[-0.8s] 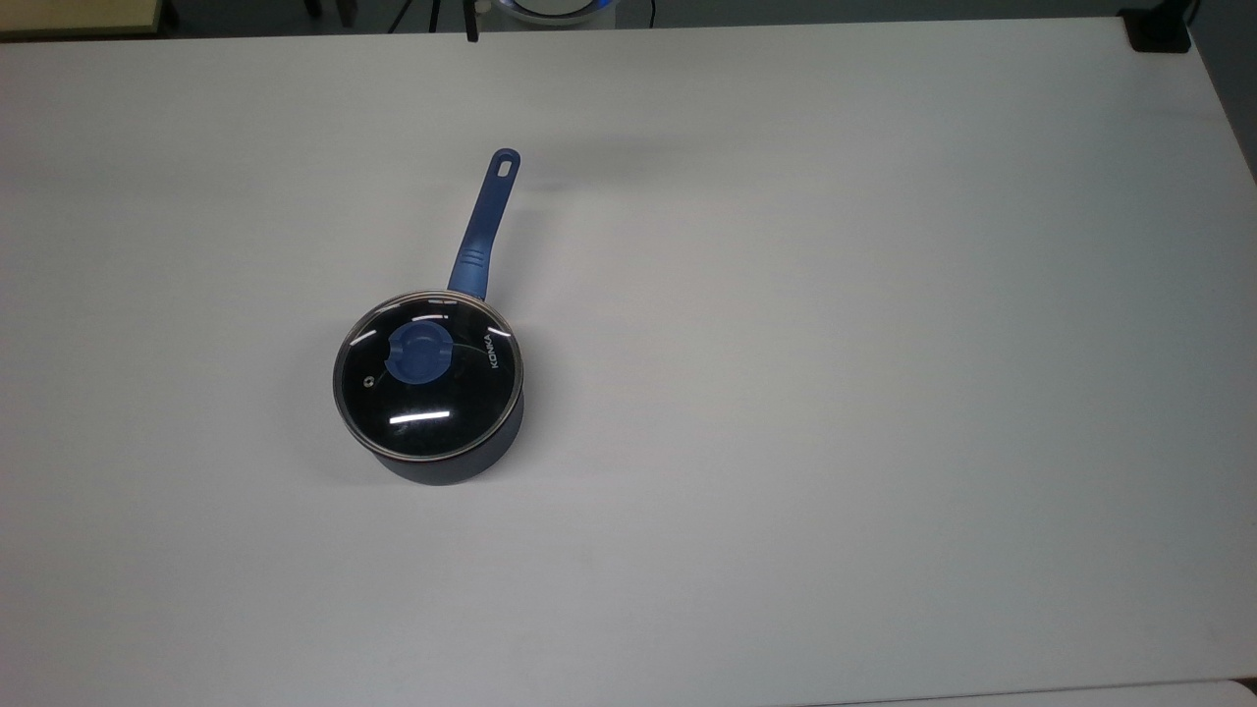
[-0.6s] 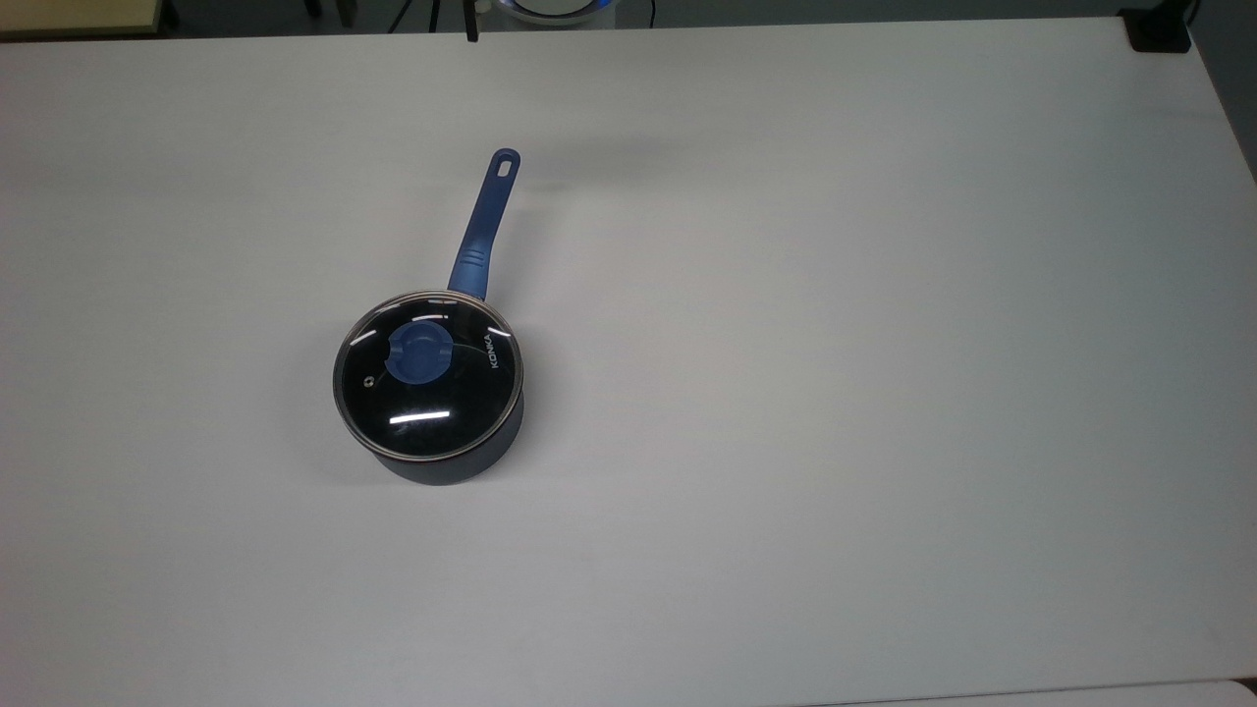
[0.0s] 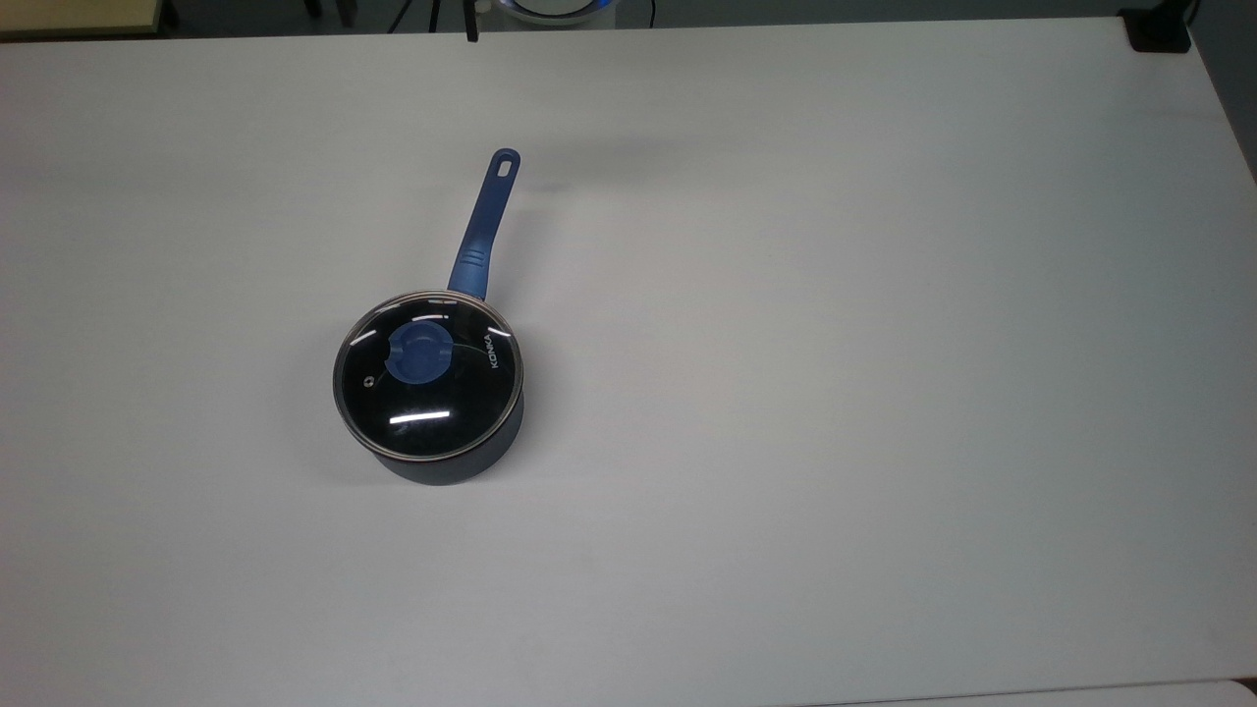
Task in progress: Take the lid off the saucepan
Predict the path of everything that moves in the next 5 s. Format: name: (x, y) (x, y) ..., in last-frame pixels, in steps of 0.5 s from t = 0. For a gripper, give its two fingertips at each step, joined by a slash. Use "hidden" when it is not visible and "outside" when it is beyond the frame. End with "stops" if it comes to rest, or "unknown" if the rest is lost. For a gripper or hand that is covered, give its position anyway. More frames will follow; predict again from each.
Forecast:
glass lid with blue knob: (428, 373) (428, 373) (428, 373) (428, 373) (428, 373) (430, 375) (429, 375) (437, 343) (572, 216) (643, 159) (662, 158)
gripper: (354, 29)/(465, 38) (319, 76)/(428, 83) (333, 252)/(424, 283) (348, 330)/(435, 360) (372, 344)/(460, 372) (388, 352)/(471, 378) (401, 363)/(461, 381) (383, 340)/(447, 358) (556, 188)/(627, 193) (621, 138)/(680, 141) (643, 152)/(697, 152)

